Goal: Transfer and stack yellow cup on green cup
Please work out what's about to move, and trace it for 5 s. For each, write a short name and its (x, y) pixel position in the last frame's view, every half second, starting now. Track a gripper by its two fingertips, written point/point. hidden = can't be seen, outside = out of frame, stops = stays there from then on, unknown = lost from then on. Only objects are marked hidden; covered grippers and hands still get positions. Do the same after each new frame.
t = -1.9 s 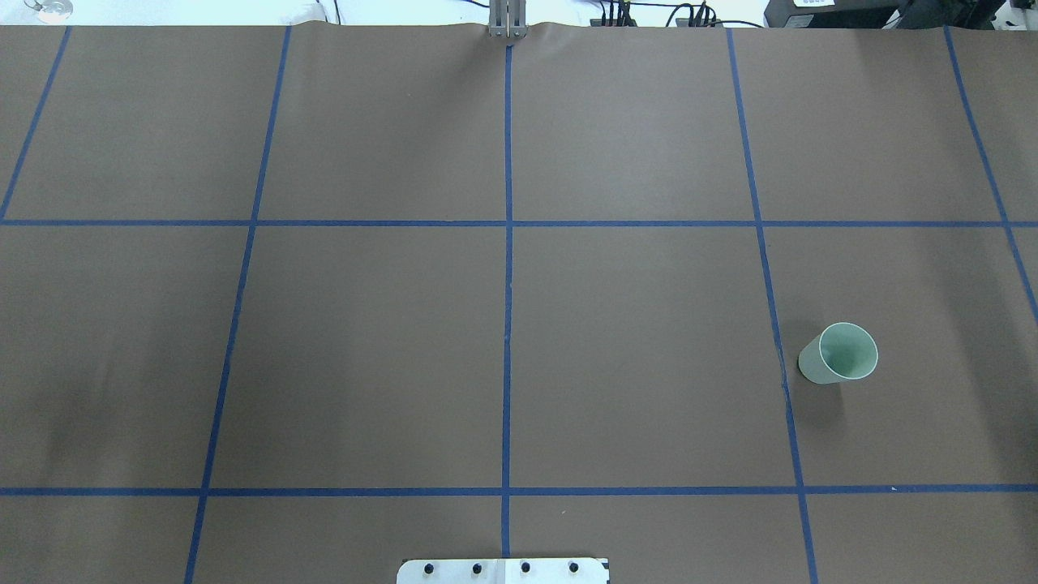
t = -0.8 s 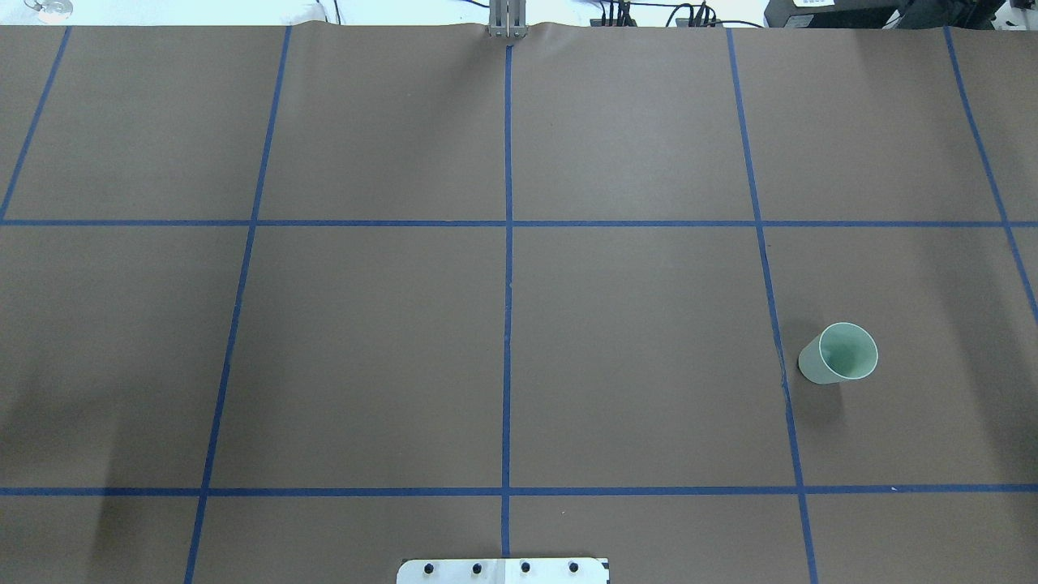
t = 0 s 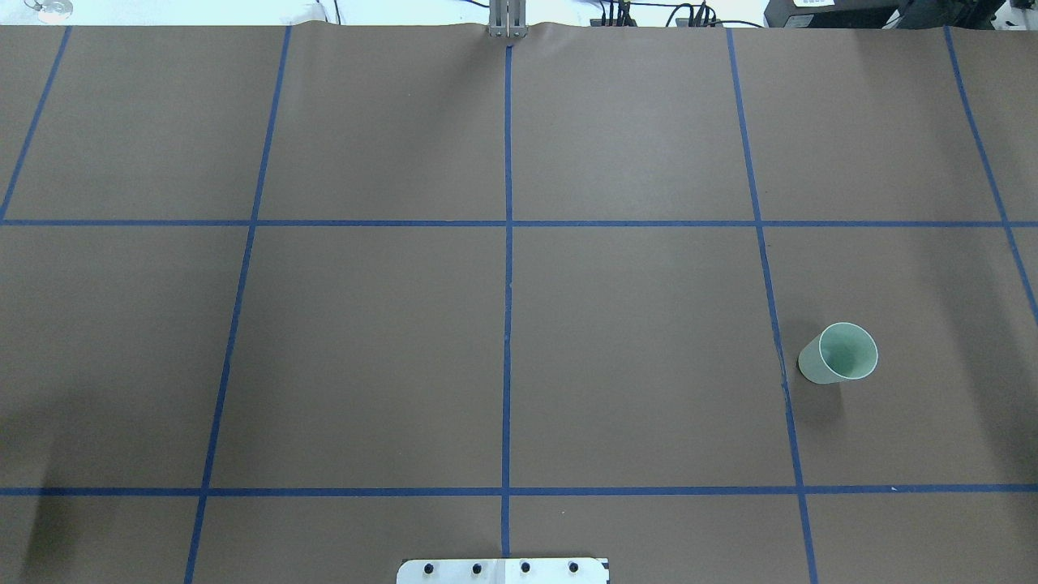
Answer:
robot's left gripper: outside outside outside outside outside outside outside outside outside outside/(41, 189) (119, 149)/(166, 136)

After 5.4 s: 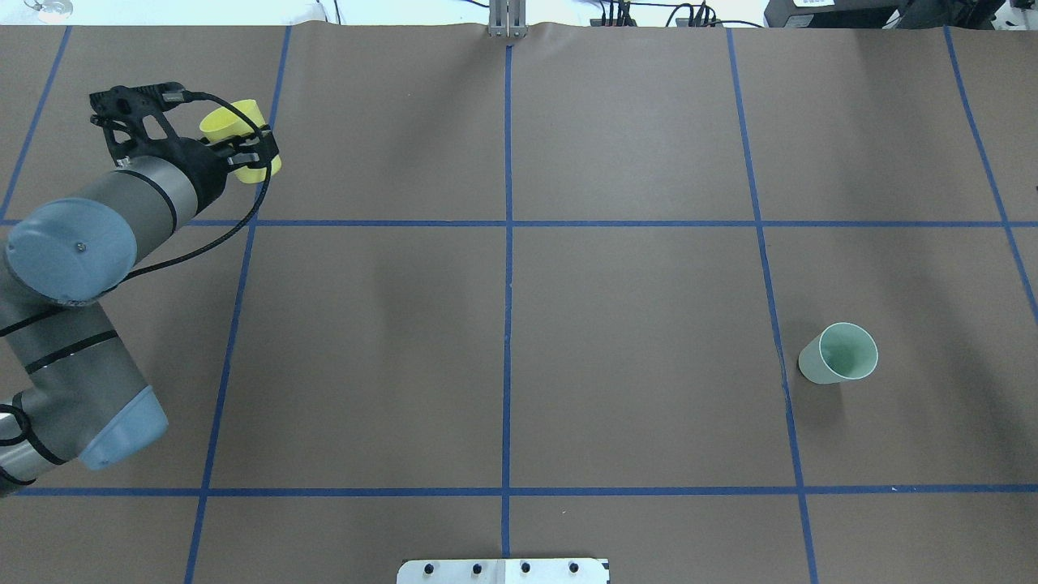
yellow cup: (242, 140) (322, 181) (399, 222) (445, 250) (473, 265) (502, 280) (530, 295) stops
robot's left gripper: (229, 141)/(274, 136) (311, 171)/(354, 177) (389, 213)/(430, 228) (439, 243)/(478, 263) (475, 281)/(512, 305) (508, 285)/(545, 310) (518, 284)/(555, 309) stops
robot's right gripper: outside (847, 161)/(904, 160) (733, 158)/(788, 155) (630, 178)/(685, 179) (546, 198)/(602, 200) (525, 211)/(581, 212) (519, 228)/(573, 229) (522, 248)/(573, 249) (524, 260)/(576, 262) (529, 271)/(577, 274) (536, 280)/(578, 281)

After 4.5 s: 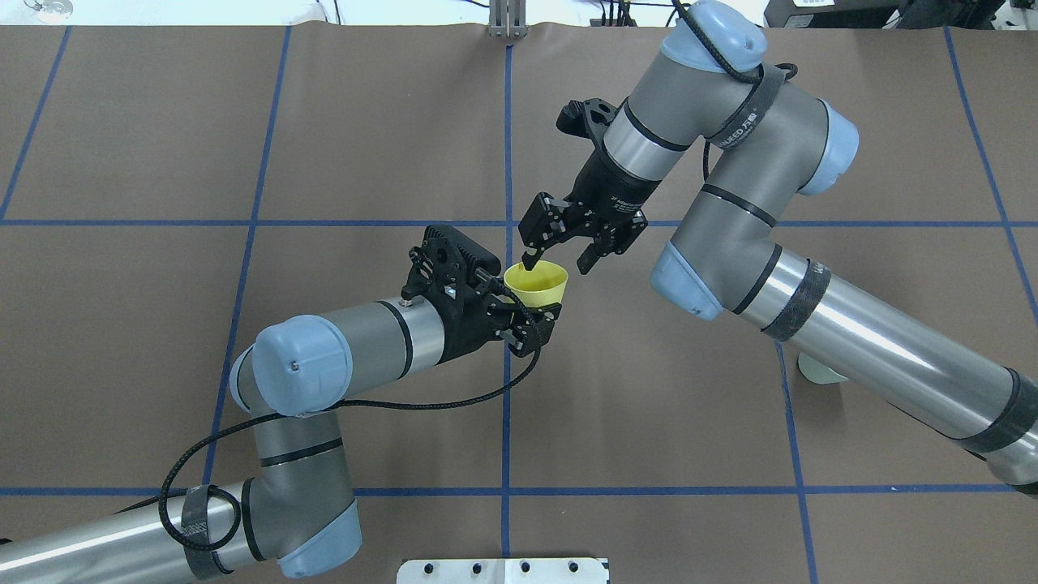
yellow cup: (535, 297) (535, 297) (535, 297) (536, 297) (539, 296) (545, 294) (549, 294) (550, 294) (551, 293) (563, 283) (600, 224)
robot's right gripper: (528, 271)/(577, 273) (536, 280)/(578, 281) (539, 285)/(573, 286) (544, 287)/(568, 288) (556, 291)/(568, 292) (556, 292)/(568, 293) (560, 293)/(565, 293) (565, 296)/(570, 296) (566, 294)/(570, 294) (578, 281)/(581, 281) (614, 226)/(617, 226)

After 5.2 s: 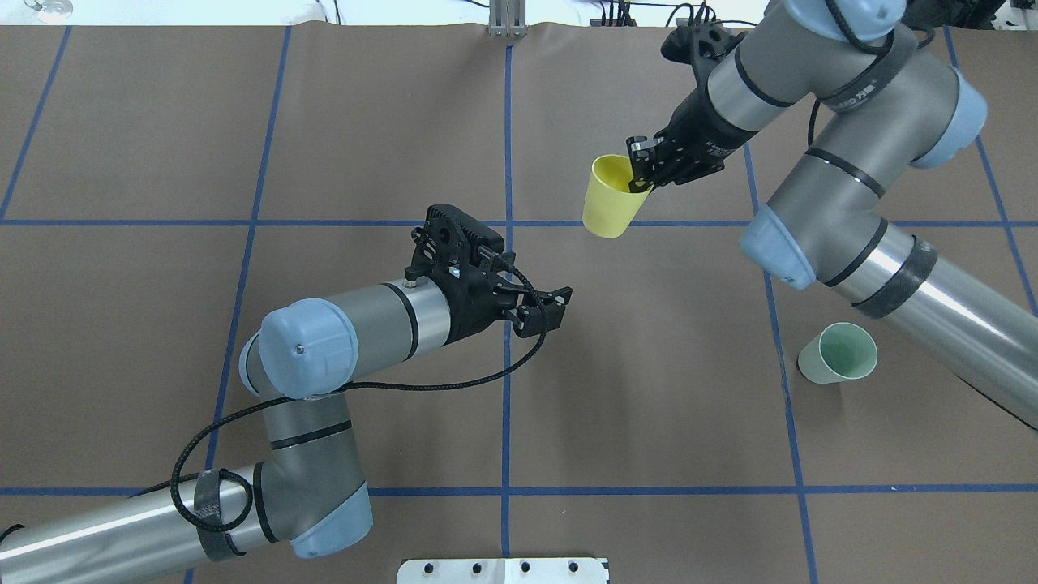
yellow cup: (615, 195) (692, 142) (774, 181) (848, 234) (874, 274) (868, 299) (864, 314) (863, 323) (858, 333) (848, 343) (843, 349)
robot's left gripper: (518, 260)/(570, 293) (490, 232)/(542, 262) (470, 221)/(523, 250) (442, 200)/(496, 227) (327, 165)/(383, 190) (181, 134)/(237, 167) (139, 119)/(195, 153) (136, 118)/(191, 152) (130, 115)/(187, 149) (126, 114)/(183, 147) (89, 99)/(147, 131)
robot's right gripper: (632, 194)/(635, 194) (710, 137)/(713, 137) (795, 175)/(799, 175) (869, 228)/(873, 227) (895, 264)/(899, 263) (884, 289)/(888, 288) (881, 307)/(885, 306) (879, 314)/(883, 313) (874, 320)/(878, 319) (846, 319)/(885, 308) (833, 314)/(895, 298)

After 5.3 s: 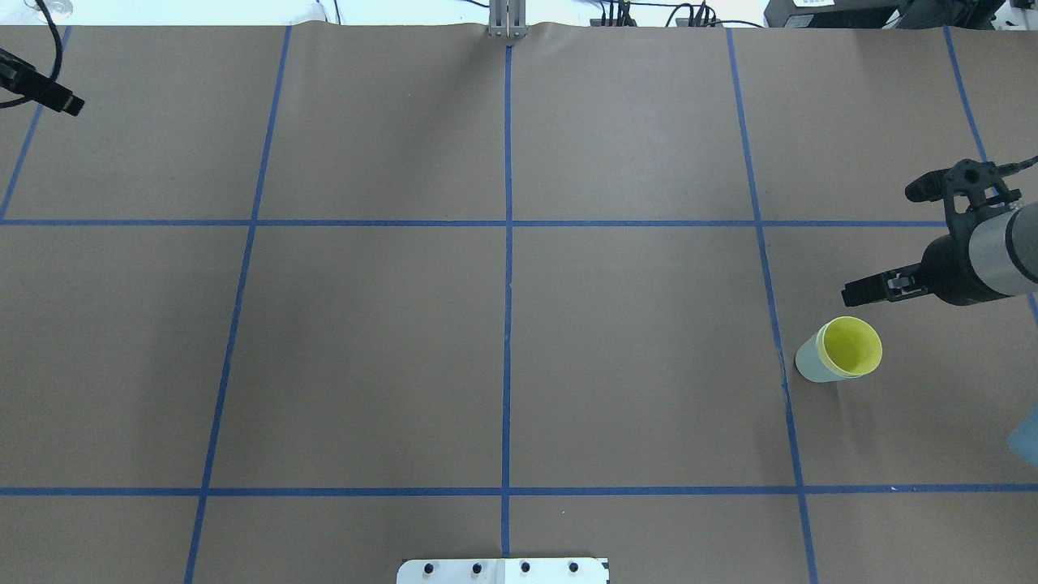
robot's left gripper: (21, 77)/(80, 110) outside outside outside outside outside outside outside outside outside outside
robot's right gripper: (846, 298)/(909, 285) (914, 251)/(980, 241) (1018, 255)/outside outside outside outside outside outside outside stops

